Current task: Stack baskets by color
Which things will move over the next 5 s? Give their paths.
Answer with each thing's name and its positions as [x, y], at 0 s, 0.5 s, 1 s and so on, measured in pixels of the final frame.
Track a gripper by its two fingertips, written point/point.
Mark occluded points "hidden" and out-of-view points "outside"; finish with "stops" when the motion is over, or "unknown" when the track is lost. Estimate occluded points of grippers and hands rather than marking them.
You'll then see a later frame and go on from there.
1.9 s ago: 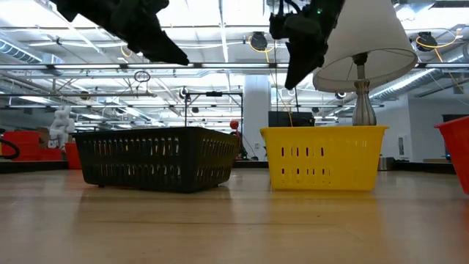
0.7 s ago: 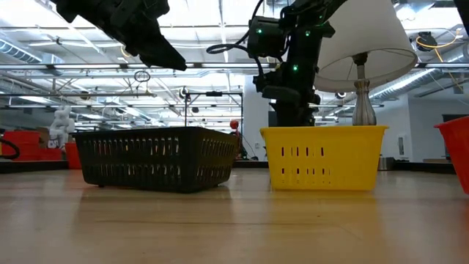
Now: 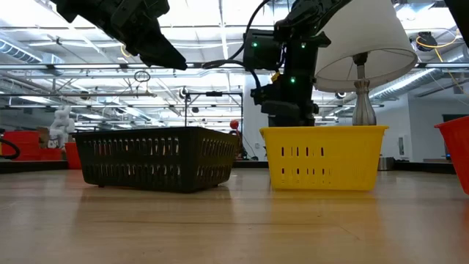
black plastic basket: [293, 159] [291, 159] [278, 149] [255, 125] [231, 93] [218, 88] [213, 105] [208, 122] [211, 132] [212, 135] [213, 138]
robot's left gripper: [187, 68]/[185, 63] [187, 68]/[185, 63] [187, 68]/[185, 63] [180, 70]/[178, 66] [160, 70]/[158, 66] [161, 67]/[159, 63] stops
robot's right gripper: [287, 153]/[293, 150] [291, 152]/[292, 151] [290, 146]/[290, 145] [261, 115]/[261, 115] [234, 83]/[234, 83] [219, 53]/[219, 53] [209, 87]/[209, 87] [214, 115]/[214, 114] [215, 124]/[215, 124] [215, 127]/[215, 126] [216, 131]/[216, 130]

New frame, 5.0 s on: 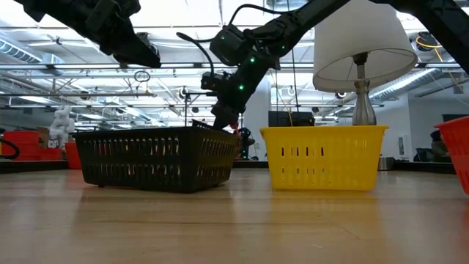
red plastic basket: [463, 154] [463, 154] [463, 154] [463, 154] [463, 154] [463, 154] [463, 154] [463, 154] [463, 154] [463, 154] [457, 132]
robot's left gripper: [162, 65]/[160, 61] [162, 65]/[160, 61] [161, 66]/[160, 62] [157, 70]/[155, 66] [161, 63]/[159, 57] [171, 52]/[168, 43] [175, 63]/[172, 55] stops
robot's right gripper: [216, 131]/[216, 130] [211, 129]/[214, 124] [226, 94]/[229, 92] [290, 66]/[289, 67] [328, 33]/[319, 40] [432, 28]/[398, 46] outside outside outside outside outside

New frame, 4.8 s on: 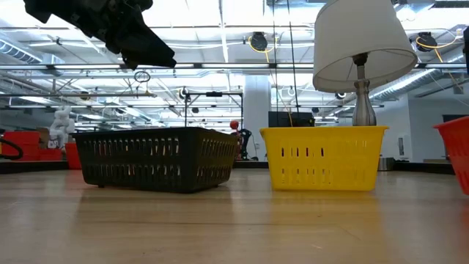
red plastic basket: [462, 154] [451, 106] [439, 59] [390, 0] [332, 6] [280, 25] [259, 45] [256, 50] [256, 49] [250, 48] [238, 54]
robot's left gripper: [176, 63]/[174, 55] [176, 63]/[174, 55] [182, 49]/[180, 40] outside outside outside outside [232, 15]/[224, 6] [235, 22]/[228, 16] [230, 17]/[229, 16] [226, 31]/[226, 30]
robot's right gripper: outside outside outside outside outside [324, 11]/[323, 11] [299, 42]/[298, 42] [299, 43]/[298, 43] [299, 43]/[299, 43] [296, 41]/[291, 41] [297, 20]/[281, 24]

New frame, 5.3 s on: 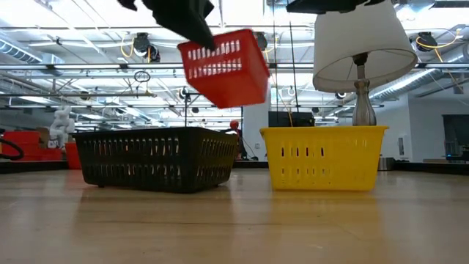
red plastic basket: [225, 68] [188, 51] [158, 50] [130, 64] [127, 84] [112, 106] [106, 119] [104, 126] [102, 130] [101, 133] [99, 137]
robot's left gripper: [215, 48]/[215, 48] [180, 35]/[179, 35] [150, 36]/[150, 36] [126, 57]/[125, 57] [123, 79]/[122, 79] [105, 108]/[104, 108] [91, 117]/[90, 117] [95, 122]/[94, 122] [90, 131]/[90, 131] stops
robot's right gripper: [298, 5]/[288, 8] outside outside outside outside outside [321, 17]/[312, 15] [322, 22]/[313, 21] stops

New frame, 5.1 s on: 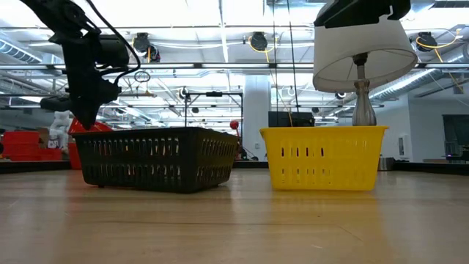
red plastic basket: [99, 137] [101, 139] [103, 141] [103, 142] [103, 144] [101, 148] [101, 149] stops
robot's left gripper: [92, 129]/[89, 130] [100, 127]/[94, 131] [96, 130]/[91, 133] [94, 131]/[93, 132] [95, 131]/[94, 131] [97, 128]/[90, 133] [92, 137]/[90, 138] [83, 144]/[83, 144] [82, 143]/[82, 143] [82, 142]/[82, 142] [83, 121]/[83, 121]

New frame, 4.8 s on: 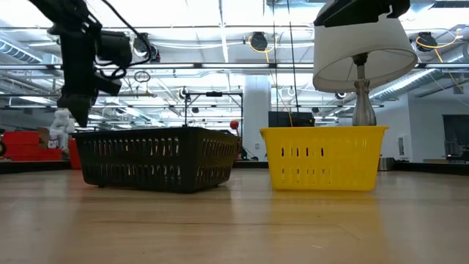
yellow plastic basket: [324, 158] [324, 158] [324, 158] [324, 158] [324, 158] [324, 158] [324, 158] [325, 155] [315, 134] [297, 100] [280, 71]
robot's left gripper: [85, 129]/[84, 129] [91, 113]/[90, 114] [142, 74]/[141, 74] [141, 69]/[141, 69] [148, 62]/[148, 61] [153, 72]/[153, 71] [154, 72]/[153, 72] [154, 72]/[153, 72] [156, 70]/[156, 69] [176, 43]/[176, 43] [190, 23]/[188, 16]
robot's right gripper: [323, 23]/[314, 23] [326, 31]/[319, 34] [306, 27]/[303, 37] [342, 29]/[327, 49] [403, 102]/[374, 110] [377, 104]/[355, 109] [372, 126]/[349, 126] [356, 141]/[346, 139] [354, 149]/[354, 149] [337, 101]/[336, 101] [304, 67]/[303, 67]

